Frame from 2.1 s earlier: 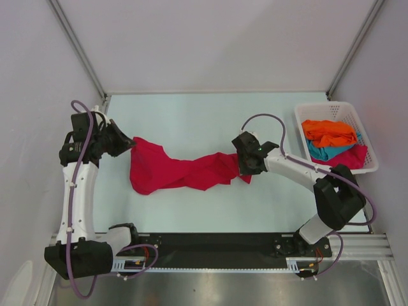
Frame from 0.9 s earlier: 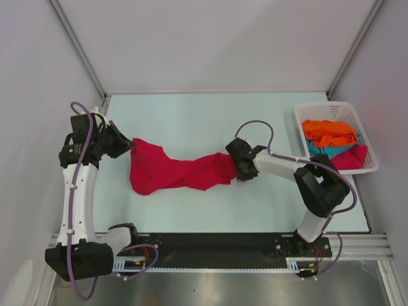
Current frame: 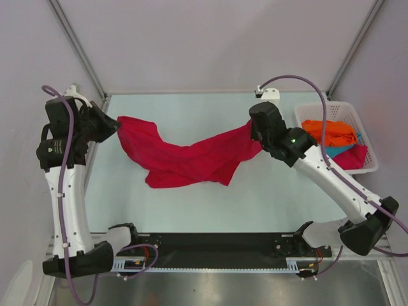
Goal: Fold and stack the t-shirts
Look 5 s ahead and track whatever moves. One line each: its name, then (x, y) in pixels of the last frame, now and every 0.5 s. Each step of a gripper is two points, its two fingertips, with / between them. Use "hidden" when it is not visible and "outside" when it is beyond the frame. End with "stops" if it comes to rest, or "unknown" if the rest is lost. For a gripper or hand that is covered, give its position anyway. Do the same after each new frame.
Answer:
crimson t-shirt: (187, 155) (188, 155) (187, 151) (192, 145) (195, 143) (188, 148) (185, 160) (188, 149) (186, 156) (190, 162) (197, 157)
robot's left gripper: (120, 124)/(120, 124) (87, 136)/(87, 136) (89, 138)/(89, 138) (96, 118)/(96, 118) (85, 108)/(85, 108) (58, 115)/(58, 115) (57, 114)/(57, 114) (50, 121)/(50, 121) (57, 113)/(57, 113) (100, 105)/(100, 105) (118, 96)/(118, 96)
robot's right gripper: (258, 125)/(258, 125) (280, 121)/(280, 121) (287, 117)/(287, 117) (293, 109)/(293, 109) (310, 105)/(310, 105) (327, 103)/(327, 103) (328, 102)/(328, 102) (333, 102)/(333, 102) (326, 101)/(326, 101) (270, 111)/(270, 111) (257, 117)/(257, 117)

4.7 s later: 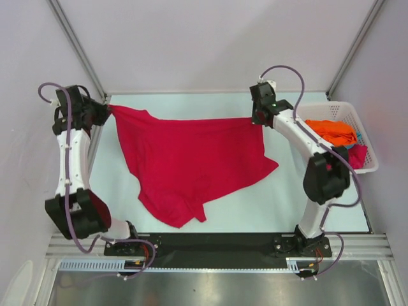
crimson t-shirt: (192, 163) (203, 151) (208, 148) stops
robot's left gripper: (111, 109)/(111, 109) (131, 90)/(131, 90) (140, 99)/(143, 95) (138, 107)/(150, 92) (157, 131)/(172, 119) (169, 171)/(186, 162) (176, 196)/(193, 188) (174, 204)/(191, 195) (170, 209)/(187, 200) (181, 201)/(191, 195) (180, 200)/(180, 200)
robot's right gripper: (260, 120)/(260, 120) (262, 108)/(262, 108) (275, 107)/(276, 107) (266, 110)/(272, 111) (262, 136)/(270, 136) (263, 149)/(272, 149) (264, 150)/(272, 151) (266, 150)/(274, 151) (266, 149)/(274, 150) (267, 147)/(275, 148) (268, 146)/(276, 147)

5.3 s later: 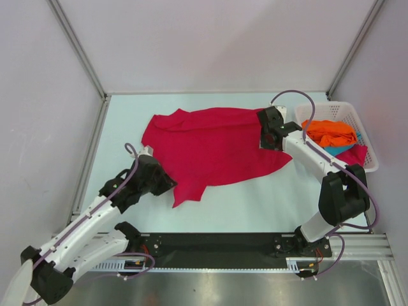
crimson t-shirt: (211, 149) (209, 152) (206, 158) stops
robot's left gripper: (176, 184)/(176, 184) (168, 191)/(168, 191) (157, 199)/(172, 189) (156, 198)/(173, 186) (152, 195)/(169, 182) (151, 195)/(168, 183) stops
robot's right gripper: (266, 146)/(275, 147) (267, 145)/(275, 146) (266, 147)/(275, 148) (272, 154)/(283, 157) (278, 157)/(288, 160) (281, 162)/(292, 165) (285, 168)/(289, 169) (284, 169)/(287, 170) (282, 172)/(287, 174) (280, 173)/(286, 175) (278, 169)/(284, 171)

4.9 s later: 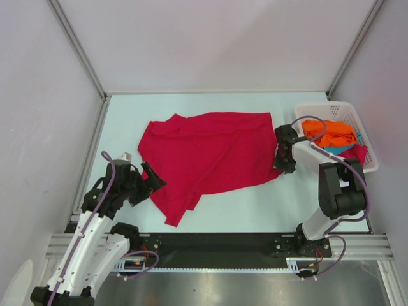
robot's left gripper: (148, 195)/(165, 183) (148, 195)/(165, 183) (148, 194)/(165, 182) (149, 193)/(166, 182) (148, 193)/(165, 181) (150, 162)/(168, 150) (145, 121)/(163, 113) (147, 132)/(163, 123) (150, 134)/(165, 126) (157, 132)/(161, 130) (158, 131)/(158, 131)
robot's right gripper: (279, 170)/(285, 172) (276, 169)/(282, 171) (276, 169)/(276, 169) (280, 172)/(280, 172) (282, 181)/(285, 182) (265, 153)/(271, 154) (264, 133)/(272, 135) (266, 125)/(274, 128) (265, 117)/(273, 120) (274, 122)/(274, 122) (272, 123)/(272, 123)

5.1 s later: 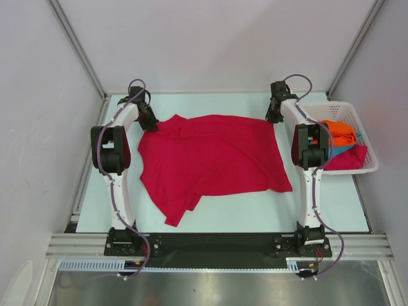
robot's left gripper: (158, 131)/(158, 131) (150, 122)/(150, 122) (146, 119)/(146, 119) (145, 137)/(145, 137) (146, 137)/(146, 137) (146, 137)/(146, 137) (147, 137)/(147, 137) (147, 137)/(147, 137) (147, 136)/(147, 136) (145, 134)/(145, 134) (140, 130)/(140, 130)
robot's right gripper: (271, 122)/(271, 122) (269, 116)/(269, 116) (270, 119)/(270, 119) (265, 109)/(268, 110) (262, 119)/(266, 121) (261, 121)/(265, 122) (258, 116)/(262, 117) (259, 117)/(259, 117) (261, 121)/(261, 121) (264, 112)/(264, 112) (272, 120)/(272, 120)

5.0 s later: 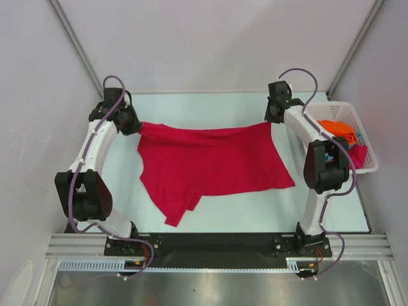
crimson t-shirt: (209, 166) (210, 162) (208, 148) (208, 155) (207, 162) stops
robot's left gripper: (140, 130)/(140, 130) (139, 125)/(139, 125) (139, 101)/(139, 101) (141, 110)/(141, 110) (140, 130)/(140, 130) (141, 135)/(141, 135) (135, 138)/(150, 131) (138, 129)/(151, 123) (148, 144)/(156, 140) (155, 144)/(160, 141) (156, 144)/(156, 144)
robot's right gripper: (272, 120)/(272, 120) (277, 110)/(277, 110) (277, 86)/(277, 86) (275, 106)/(275, 106) (279, 119)/(279, 119) (279, 121)/(279, 121) (274, 123)/(281, 125) (269, 114)/(277, 115) (268, 115)/(276, 117) (268, 117)/(274, 118) (268, 119)/(274, 121)

